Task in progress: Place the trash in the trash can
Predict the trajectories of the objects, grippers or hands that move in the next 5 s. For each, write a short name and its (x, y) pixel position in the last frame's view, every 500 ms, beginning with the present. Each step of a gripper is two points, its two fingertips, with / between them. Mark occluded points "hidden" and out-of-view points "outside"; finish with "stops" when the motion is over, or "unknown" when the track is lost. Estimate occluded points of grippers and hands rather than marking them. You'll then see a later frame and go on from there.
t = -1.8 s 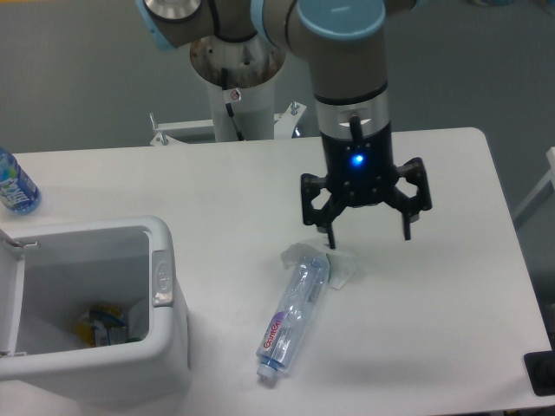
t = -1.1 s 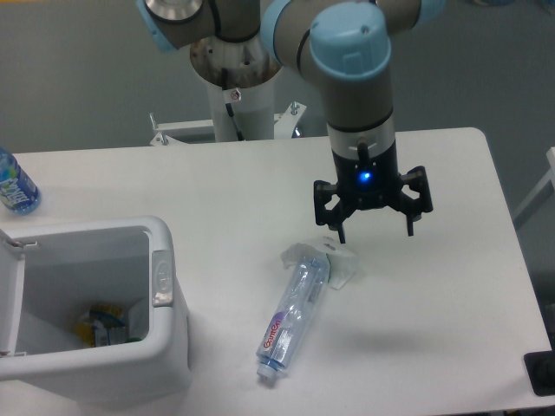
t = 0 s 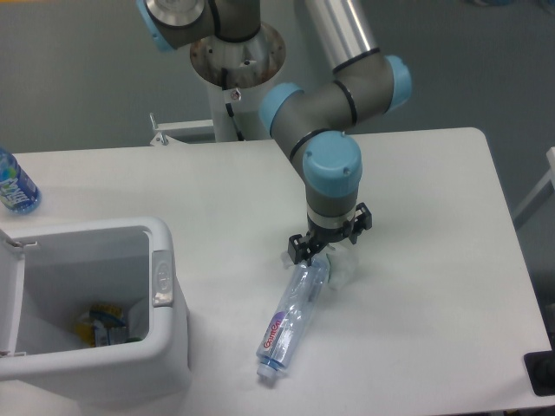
crumpled white plastic wrapper: (322, 263) (322, 259) (325, 252) (339, 242) (315, 246) (227, 259) (126, 258) (98, 284) (96, 317) stops
gripper: (350, 240)/(309, 261) (342, 247)/(324, 257) (338, 240)/(336, 241) (353, 224)/(352, 225) (370, 234)/(369, 235) (255, 258)/(254, 258) (152, 254)/(151, 254) (168, 259)/(92, 243) (243, 266)/(172, 270) (333, 291)/(267, 303) (355, 321)/(293, 323)

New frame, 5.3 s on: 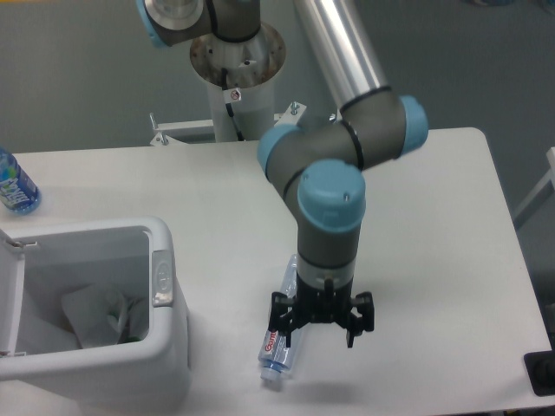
clear plastic bottle with red lettering: (289, 318) (289, 318) (289, 318) (289, 318) (289, 318) (290, 317) (293, 316) (306, 321) (322, 322) (273, 305) (134, 300)
gripper: (346, 343)/(290, 343) (335, 368)/(283, 359) (315, 388)/(265, 377) (297, 379)/(248, 367) (294, 359)/(246, 346) (297, 361)/(251, 347) (299, 358)/(266, 348) (311, 358)/(281, 350) (359, 375)/(320, 372) (299, 350)/(247, 350) (77, 335)/(22, 326)

